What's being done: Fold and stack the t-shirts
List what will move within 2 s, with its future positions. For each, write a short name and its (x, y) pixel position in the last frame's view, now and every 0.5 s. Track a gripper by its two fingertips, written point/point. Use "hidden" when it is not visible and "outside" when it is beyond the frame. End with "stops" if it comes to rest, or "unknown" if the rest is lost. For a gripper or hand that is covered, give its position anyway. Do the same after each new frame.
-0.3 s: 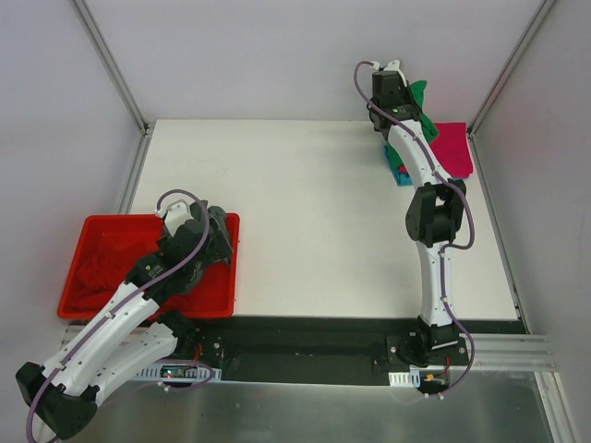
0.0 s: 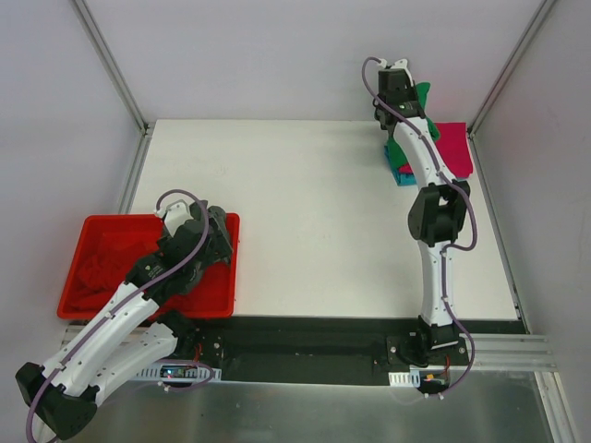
green t-shirt: (414, 126) (420, 132) (426, 138) stops
robot's right gripper: (423, 113)/(424, 113) (439, 121)/(440, 121) (449, 140)/(449, 140) (438, 136)/(463, 142) (443, 127)/(472, 136)

